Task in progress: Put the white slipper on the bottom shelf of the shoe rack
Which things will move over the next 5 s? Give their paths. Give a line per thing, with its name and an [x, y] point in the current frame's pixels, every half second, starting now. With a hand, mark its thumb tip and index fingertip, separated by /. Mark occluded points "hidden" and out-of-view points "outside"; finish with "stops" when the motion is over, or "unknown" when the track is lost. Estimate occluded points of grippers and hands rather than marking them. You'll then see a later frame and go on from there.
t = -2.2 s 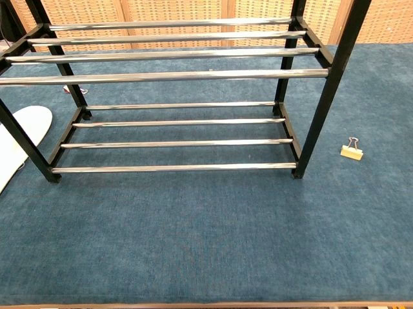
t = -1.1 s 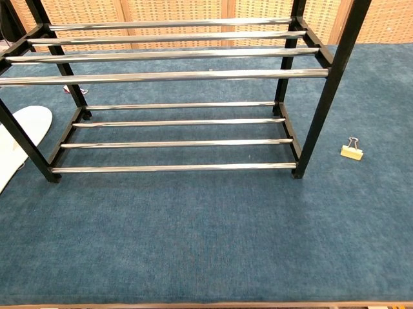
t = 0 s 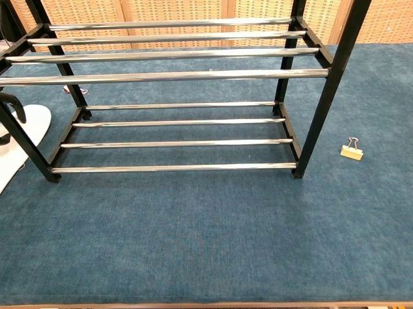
white slipper: [10, 147] [4, 148] [0, 138] [1, 183] [19, 222] [65, 225] [90, 216] [118, 192] [132, 172] [134, 159] [133, 151]
five-fingered robot hand: [9, 138]/[24, 122] [4, 130]/[11, 121] outside outside [0, 217]/[8, 207] [54, 206]/[84, 193] [100, 185]/[119, 174] [127, 153]/[138, 145] [136, 136]/[145, 131] [135, 127]/[143, 123] [136, 117]/[143, 113]

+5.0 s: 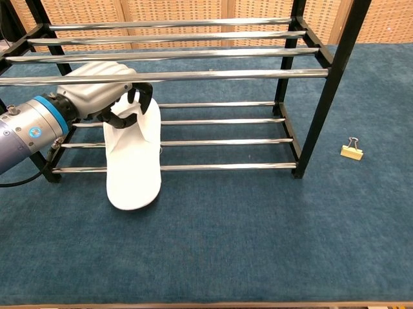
five-fingered robot hand: [136, 117]/[143, 113] [137, 118]/[145, 115] [138, 132]/[150, 113] [138, 142]/[154, 116] [144, 153]/[162, 126] [151, 165]/[172, 138] [156, 182]/[182, 153] [121, 220]/[152, 189] [26, 237]/[55, 203] outside outside

